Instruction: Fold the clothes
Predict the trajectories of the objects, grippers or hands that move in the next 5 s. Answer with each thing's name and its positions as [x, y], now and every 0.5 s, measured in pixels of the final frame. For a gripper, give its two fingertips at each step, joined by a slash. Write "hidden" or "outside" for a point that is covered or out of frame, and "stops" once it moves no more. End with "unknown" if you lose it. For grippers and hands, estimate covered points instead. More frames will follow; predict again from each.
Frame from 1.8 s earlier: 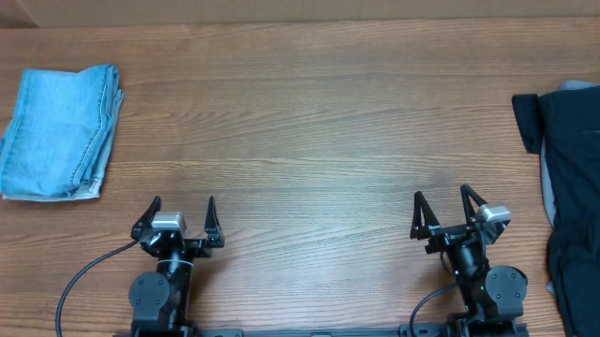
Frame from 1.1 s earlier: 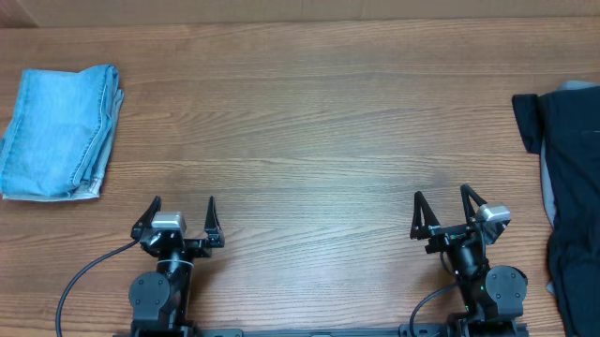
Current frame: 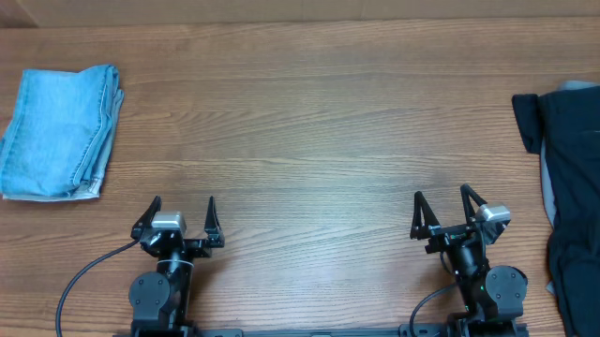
robot's right gripper: [415, 195]/[461, 187] [415, 195]/[461, 187] [415, 195]/[461, 187] [415, 195]/[461, 187] [415, 195]/[461, 187] [415, 195]/[461, 187] [415, 195]/[461, 187] [429, 187]/[479, 182] [464, 172]/[514, 178] [516, 82]/[579, 107] outside

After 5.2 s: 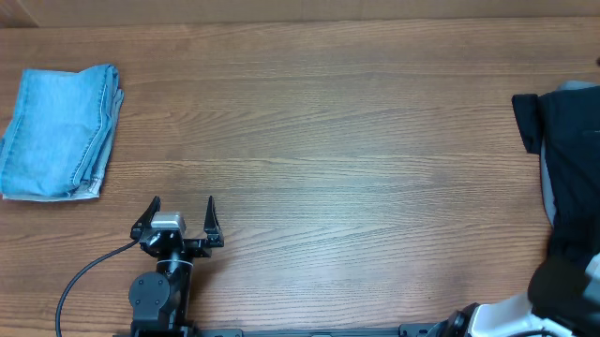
black shorts: [581, 198] [581, 198] [581, 198] [581, 198] [581, 200] [586, 193] [591, 191] [534, 171] [462, 146] [390, 121] [370, 121]
robot's right gripper: outside outside outside outside outside outside outside outside [341, 4]/[341, 4] [247, 91]/[247, 91] [232, 121]/[232, 121]

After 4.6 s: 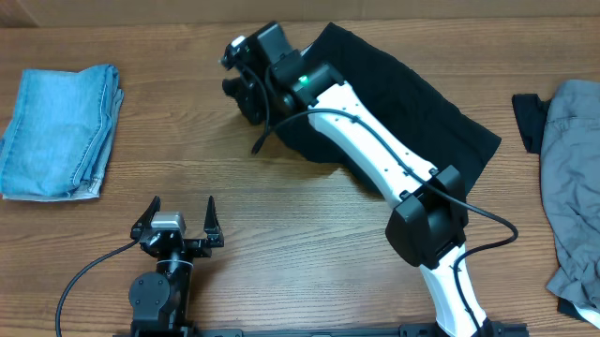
black shorts: [375, 116] [369, 122] [364, 127] [364, 128] [364, 128] [364, 128] [364, 128] [364, 128] [364, 128] [339, 118] [315, 106]
robot's left gripper: [160, 199]/[211, 198] [160, 199]/[211, 198] [160, 199]/[211, 198] [147, 201]/[199, 195] [148, 183]/[208, 188] [172, 52]/[230, 72] [272, 25]/[306, 52] [326, 56]/[326, 56] [318, 69]/[318, 69] [294, 73]/[294, 73] [224, 69]/[224, 69]
robot's right gripper: [242, 104]/[243, 104] [232, 122]/[232, 122] [221, 129]/[248, 107] [413, 55]/[416, 55] [446, 70]/[446, 70] [461, 69]/[461, 69] [460, 72]/[460, 72] [461, 74]/[461, 74] [461, 84]/[461, 84] [461, 88]/[462, 88] [444, 79]/[444, 79]

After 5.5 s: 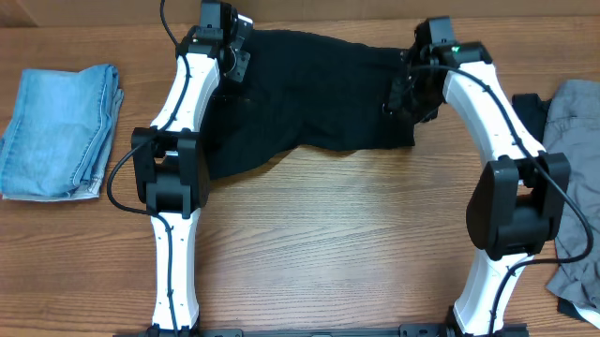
black shorts: [299, 98] [299, 98] [299, 98] [301, 100] [310, 107] [322, 115] stops
robot's left gripper: [231, 62]/[234, 63] [231, 62]/[233, 63] [231, 62]/[234, 64] [230, 63]/[234, 65] [227, 63]/[230, 65] [242, 61]/[242, 61] [259, 82]/[259, 82] [257, 82]/[262, 83] [241, 79]/[278, 88] stops
robot's right gripper: [378, 112]/[398, 116] [368, 122]/[389, 133] [367, 119]/[386, 132] [375, 129]/[375, 129] [423, 138]/[423, 138] [422, 125]/[448, 134] [372, 78]/[394, 81] [335, 80]/[355, 85] [338, 85]/[356, 73] [365, 84]/[379, 64] [355, 101]/[370, 67]

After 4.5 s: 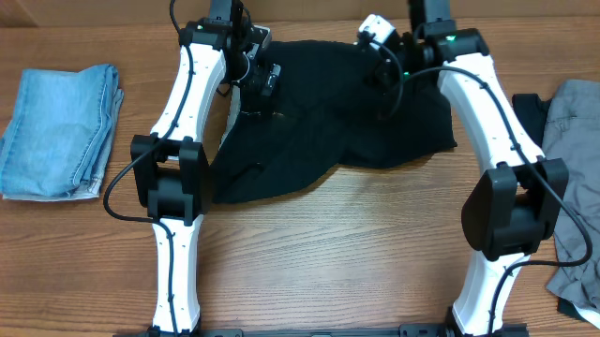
black shorts: [322, 115] [322, 115] [322, 115] [322, 115] [322, 116] [322, 117] [324, 121] [325, 122] [328, 125] [334, 136] [337, 143]
robot's right gripper: [365, 84]/[379, 64] [355, 101]/[370, 67] [347, 104]/[361, 69] [345, 108]/[356, 80] [349, 100]/[351, 95] [352, 88]/[352, 88] [380, 127]/[381, 127] [402, 130]/[402, 130] [416, 151]/[416, 151] [430, 205]/[430, 205] [441, 242]/[442, 242]

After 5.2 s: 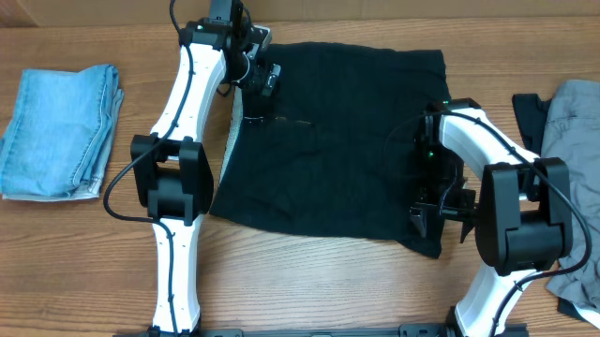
robot's left gripper: [241, 79]/[278, 88] [241, 79]/[278, 88] [241, 79]/[278, 88] [241, 79]/[278, 88] [241, 79]/[278, 88] [241, 79]/[278, 88] [241, 79]/[278, 88] [204, 63]/[247, 64] [126, 60]/[179, 54] [120, 59]/[185, 60] [185, 106]/[225, 97]
robot's right gripper: [425, 238]/[462, 243] [427, 140]/[466, 153] [437, 147]/[459, 159] [439, 146]/[456, 156] [444, 156]/[444, 157] [454, 154]/[481, 172] [441, 109]/[471, 119] [435, 113]/[465, 120] [404, 117]/[432, 115] [407, 121]/[436, 119] [407, 120]/[436, 118]

